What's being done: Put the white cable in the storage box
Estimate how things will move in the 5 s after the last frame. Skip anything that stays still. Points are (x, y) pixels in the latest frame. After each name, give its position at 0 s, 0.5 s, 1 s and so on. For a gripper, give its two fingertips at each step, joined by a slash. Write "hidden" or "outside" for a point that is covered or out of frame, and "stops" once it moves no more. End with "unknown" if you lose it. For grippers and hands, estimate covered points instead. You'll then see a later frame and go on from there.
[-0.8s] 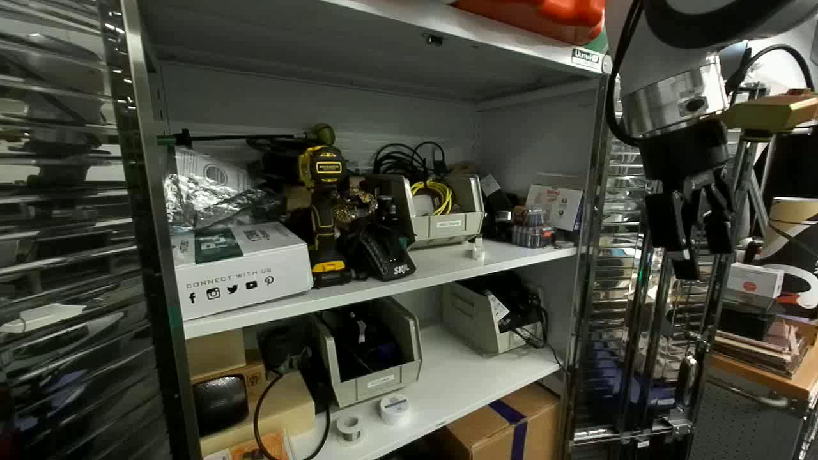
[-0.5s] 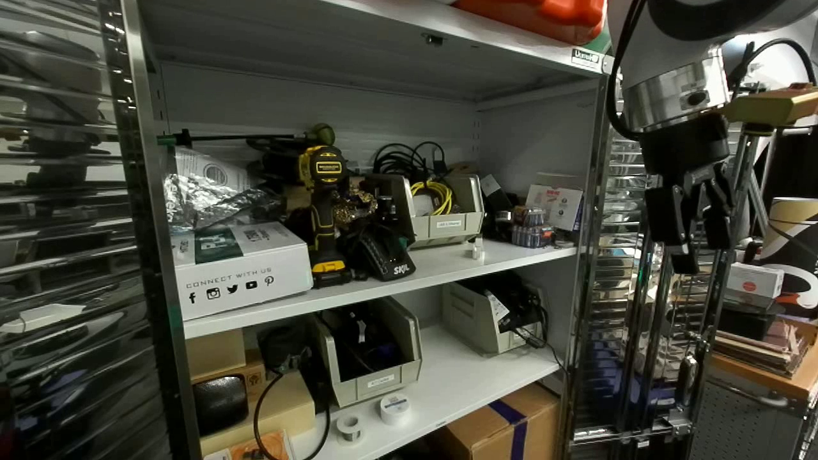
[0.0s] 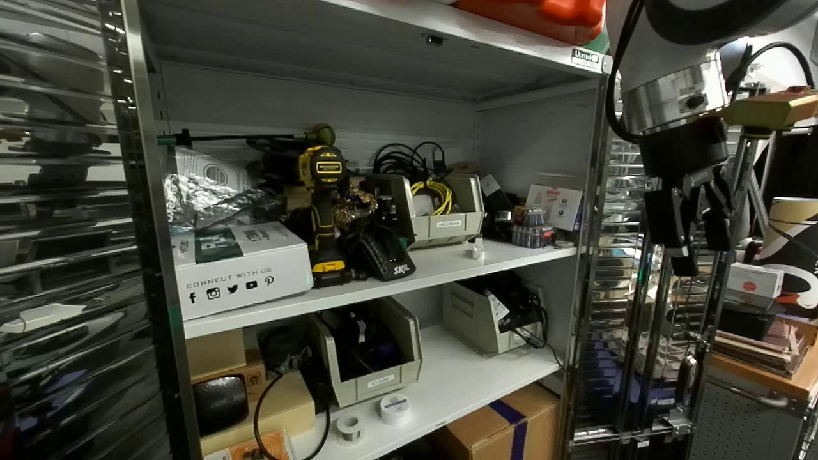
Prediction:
small white cable: (476, 249) (476, 249) (476, 249) (476, 249) (476, 249) (476, 249) (476, 249) (479, 249) (485, 245) (491, 239) (481, 218)
gripper: (719, 250)/(687, 274) (675, 243)/(642, 262) (610, 243)/(579, 258) (558, 239)/(524, 249) (527, 239)/(489, 240) (511, 237)/(474, 237) (505, 245)/(470, 248) (497, 253)/(474, 256) (491, 255)/(480, 257) (498, 245)/(487, 247) (486, 225)/(475, 226)

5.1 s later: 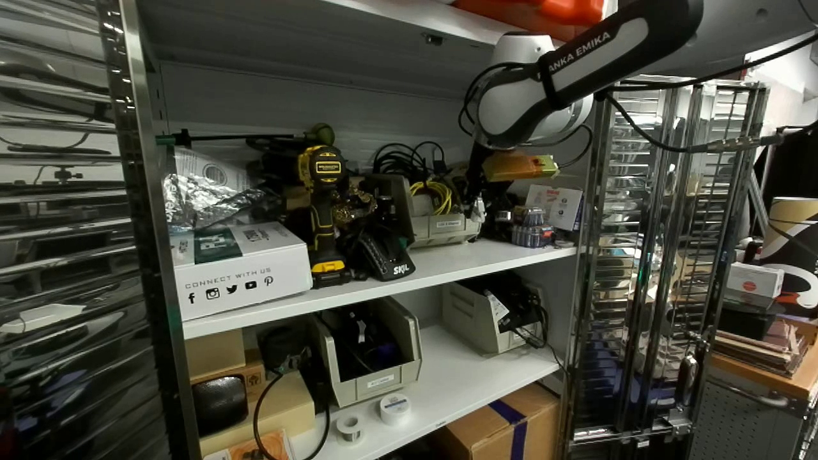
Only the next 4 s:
small white cable: (477, 212) (447, 201) (435, 202) (426, 203) (427, 205) (440, 208) stops
grey storage box: (429, 210) (429, 210) (429, 210) (429, 210) (432, 210) (446, 215) stops
gripper: (479, 215)/(468, 216) (450, 199)/(440, 200) (432, 193)/(420, 196) (447, 189)/(419, 196) (455, 208)/(424, 216) (481, 205)/(449, 214) (540, 136)/(502, 146) (574, 210)/(532, 224) (594, 210)/(554, 224)

